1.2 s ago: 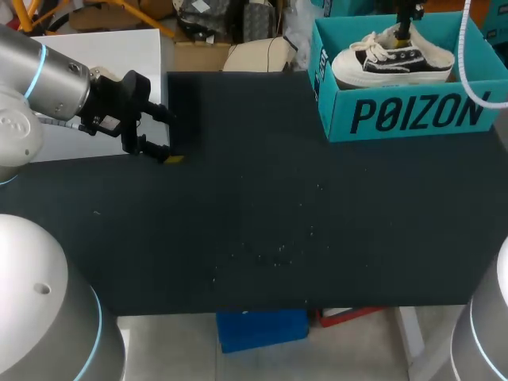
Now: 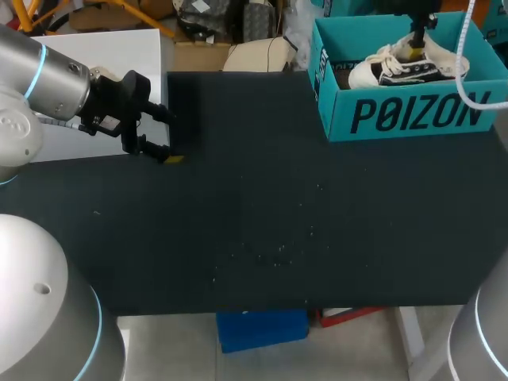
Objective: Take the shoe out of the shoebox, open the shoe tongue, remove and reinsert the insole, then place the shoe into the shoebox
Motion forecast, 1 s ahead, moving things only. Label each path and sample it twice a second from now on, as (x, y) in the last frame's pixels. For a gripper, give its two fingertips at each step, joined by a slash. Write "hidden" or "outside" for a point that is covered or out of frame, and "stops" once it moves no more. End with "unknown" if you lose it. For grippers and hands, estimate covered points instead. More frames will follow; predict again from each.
black and white canvas sneaker: (409, 68) (406, 78) (403, 90)
robot's right gripper: (412, 60)/(411, 60) (407, 73)/(407, 73) (408, 77)/(404, 71)

